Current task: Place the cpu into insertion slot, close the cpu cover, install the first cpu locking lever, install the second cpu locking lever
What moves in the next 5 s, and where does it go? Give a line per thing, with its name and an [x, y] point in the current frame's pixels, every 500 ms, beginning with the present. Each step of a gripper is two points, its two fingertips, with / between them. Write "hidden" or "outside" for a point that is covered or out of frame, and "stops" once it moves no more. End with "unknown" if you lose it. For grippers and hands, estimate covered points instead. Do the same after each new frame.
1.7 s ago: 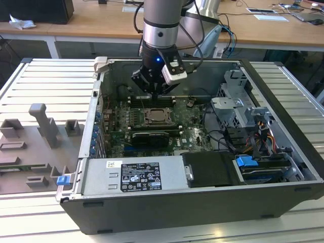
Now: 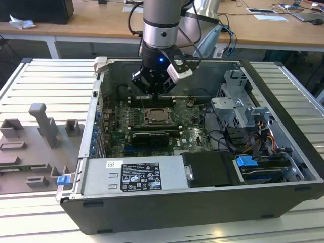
gripper: [155, 105]/[155, 105] [155, 105]/[155, 105] [154, 102]/[154, 102] [154, 102]/[153, 102] [152, 102]/[152, 102] [150, 102]/[150, 102] [149, 102]/[148, 102] [147, 102]/[147, 102] [145, 102]/[144, 102] [143, 102]/[143, 102] [142, 102]/[142, 102]

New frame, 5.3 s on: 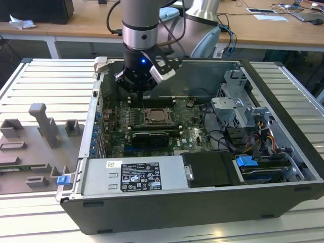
gripper: [140, 102]/[140, 102] [139, 102]/[138, 102] [137, 101]/[137, 101] [137, 100]/[137, 100] [135, 99]/[135, 99] [135, 98]/[135, 98] [137, 98]/[137, 98] [139, 98]/[139, 98] [140, 98]/[140, 98] [141, 98]/[141, 98] [146, 98]/[146, 98]

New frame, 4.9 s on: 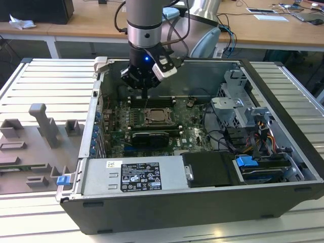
metal CPU locking lever: [147, 102] [152, 103] [154, 104] [154, 104] [154, 104] [155, 105] [155, 105] [155, 106] stops
gripper: [145, 98]/[145, 98] [150, 99]/[150, 99] [153, 98]/[153, 98] [155, 101]/[154, 101] [157, 101]/[157, 101] [159, 102]/[158, 102] [160, 103]/[160, 103] [161, 105]/[161, 105] [161, 106]/[161, 106] stops

